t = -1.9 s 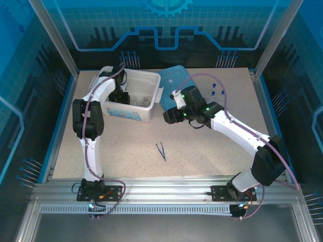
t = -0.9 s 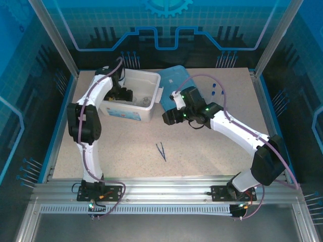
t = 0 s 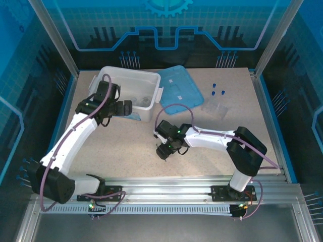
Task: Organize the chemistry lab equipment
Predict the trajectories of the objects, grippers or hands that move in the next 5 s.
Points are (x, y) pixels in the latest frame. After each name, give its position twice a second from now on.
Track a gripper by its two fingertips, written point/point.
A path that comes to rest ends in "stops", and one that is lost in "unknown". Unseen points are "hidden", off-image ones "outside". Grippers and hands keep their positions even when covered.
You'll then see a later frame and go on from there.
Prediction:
blue tweezers: (161, 152) (161, 152) (162, 151) (160, 146) (156, 138) hidden (138, 97) stops
robot's left gripper: (109, 106)/(128, 107) (106, 115)/(124, 114) (106, 126)/(124, 122) (107, 128)/(124, 125) (110, 132)/(126, 128) (114, 135)/(129, 131) (116, 138)/(131, 134) (115, 139)/(130, 135) (116, 138)/(131, 134) (121, 129)/(137, 127) (125, 129)/(140, 128)
robot's right gripper: (162, 154)/(171, 147) (159, 156)/(167, 150) (161, 154)/(166, 150) (163, 151)/(165, 149) (146, 128)/(148, 126) (131, 96)/(134, 93) (133, 91)/(136, 88) (139, 92)/(142, 88) (140, 86)/(148, 77) (167, 90)/(178, 93) (173, 106)/(180, 113)

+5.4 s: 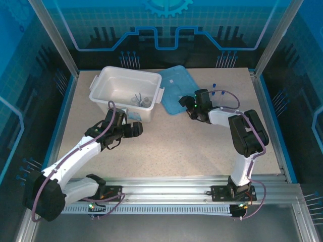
blue plastic lid: (179, 90) (179, 90) (179, 89) (179, 88) (179, 86) (180, 85) (180, 84) (179, 75) (177, 61) (163, 62) (150, 71)
robot's left gripper: (124, 129)/(140, 127) (124, 129)/(140, 128) (124, 129)/(139, 128) (124, 129)/(139, 128) (124, 129)/(139, 128) (124, 130)/(140, 128) (125, 131)/(140, 129) (124, 125)/(140, 123) (125, 112)/(142, 109) (122, 104)/(134, 95) (114, 92)/(116, 80)
robot's right gripper: (181, 102)/(187, 110) (182, 105)/(187, 113) (182, 104)/(186, 112) (180, 101)/(183, 108) (181, 95)/(184, 101) (185, 92)/(187, 97) (186, 92)/(187, 93) (192, 82)/(192, 83) (194, 75)/(196, 75) (173, 76)/(176, 75) (163, 89)/(165, 87)

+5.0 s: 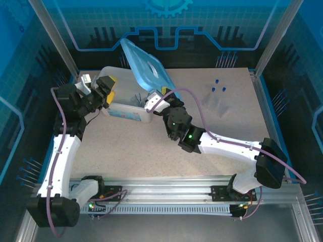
blue plastic lid: (150, 71) (144, 83) (139, 87) (139, 87) (138, 87) (135, 83) (126, 75) (116, 66) (107, 65) (105, 66) (103, 68)
robot's left gripper: (114, 92)/(116, 80) (118, 87)/(116, 75) (119, 87)/(119, 80) (120, 89)/(121, 84) (121, 86)/(121, 84) (119, 80)/(119, 77) (112, 71)/(111, 69) (104, 70)/(103, 68) (97, 72)/(97, 69) (96, 74)/(96, 72) (96, 76)/(96, 74)
robot's right gripper: (163, 89)/(164, 88) (155, 98)/(156, 97) (147, 104)/(148, 102) (147, 103)/(148, 101) (146, 104)/(147, 103) (144, 105)/(150, 97) (155, 98)/(170, 88) (156, 96)/(167, 98) (144, 86)/(147, 94) (134, 79)/(134, 88) (128, 83)/(128, 87)

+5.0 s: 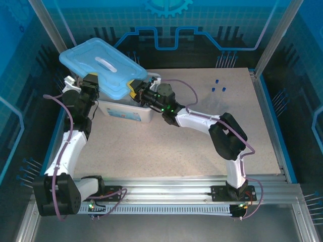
blue plastic lid: (103, 68) (102, 72) (111, 71) (123, 64) (126, 62) (123, 72) (123, 78) (122, 82) (125, 84) (125, 85) (126, 86)
robot's left gripper: (96, 75)/(96, 73) (96, 78)/(96, 76) (103, 90)/(104, 81) (91, 96)/(96, 83) (79, 90)/(84, 77) (78, 88)/(82, 77) (81, 86)/(85, 75) (90, 88)/(94, 78) (90, 88)/(94, 78) (92, 87)/(97, 78) (92, 87)/(97, 78)
robot's right gripper: (128, 83)/(128, 88) (128, 80)/(128, 82) (133, 76)/(133, 77) (144, 67)/(144, 69) (150, 63)/(150, 64) (148, 68)/(148, 70) (145, 75)/(145, 76) (145, 78)/(145, 79) (149, 82)/(149, 83) (150, 81)/(151, 85) (154, 81)/(155, 87)

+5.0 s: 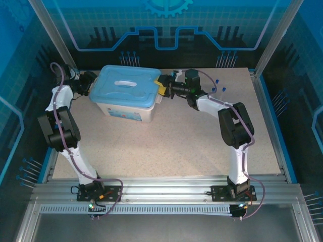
blue plastic lid: (126, 86) (128, 88) (137, 92) (137, 92) (138, 92) (138, 92) stops
white plastic storage box: (127, 94) (128, 94) (137, 98) (137, 98) (138, 98) (139, 97) stops
robot's left gripper: (92, 87)/(97, 78) (94, 87)/(99, 78) (102, 91)/(107, 82) (103, 98)/(107, 88) (104, 102)/(108, 93) (107, 104)/(111, 96) (107, 104)/(111, 96) (108, 104)/(112, 96) (110, 105)/(115, 95) (101, 94)/(106, 82) (99, 90)/(105, 80)
robot's right gripper: (154, 81)/(155, 88) (164, 83)/(167, 91) (173, 88)/(178, 97) (168, 92)/(174, 101) (165, 94)/(171, 101) (164, 92)/(171, 99) (164, 93)/(171, 97) (162, 95)/(171, 97) (163, 93)/(175, 94) (167, 90)/(179, 92) (168, 97)/(179, 99)

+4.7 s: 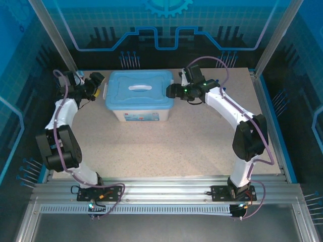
blue plastic lid: (140, 90) (140, 90) (141, 90) (142, 90) (142, 90) (144, 86) (148, 82) stops
white plastic storage box: (141, 96) (141, 96) (141, 96) (142, 95) (143, 95) (145, 92) (149, 88) stops
robot's left gripper: (100, 90)/(104, 78) (100, 89)/(106, 79) (105, 93)/(110, 84) (109, 91)/(113, 86) (111, 89)/(115, 86) (114, 84)/(119, 80) (120, 84)/(128, 77) (109, 87)/(120, 76) (105, 104)/(121, 99) (105, 117)/(122, 116) (105, 113)/(121, 113)
robot's right gripper: (168, 94)/(180, 95) (167, 98)/(178, 101) (165, 97)/(174, 101) (165, 96)/(174, 100) (166, 96)/(175, 100) (167, 93)/(176, 97) (169, 88)/(180, 92) (182, 84)/(196, 88) (196, 102)/(214, 101) (202, 114)/(219, 109) (208, 113)/(225, 110)

